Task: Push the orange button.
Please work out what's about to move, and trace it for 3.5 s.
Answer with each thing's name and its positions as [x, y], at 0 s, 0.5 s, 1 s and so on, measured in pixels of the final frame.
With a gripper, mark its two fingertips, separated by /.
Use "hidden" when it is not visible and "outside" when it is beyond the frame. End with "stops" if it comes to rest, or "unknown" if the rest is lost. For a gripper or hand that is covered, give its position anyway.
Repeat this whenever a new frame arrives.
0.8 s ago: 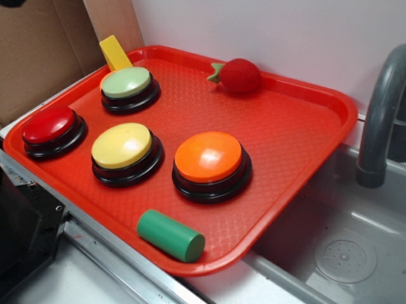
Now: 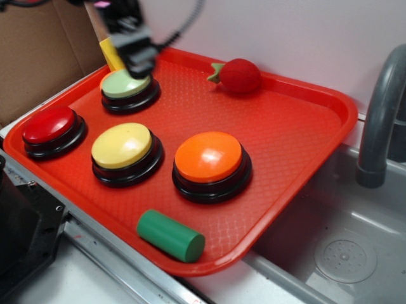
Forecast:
robot's right gripper: [116, 30]/[138, 63] [185, 104]/[190, 144] [221, 131]/[227, 168] [232, 131]/[234, 170] [210, 78]/[215, 113] [171, 56]/[179, 87] [143, 49]/[158, 78] [123, 39]/[147, 65]

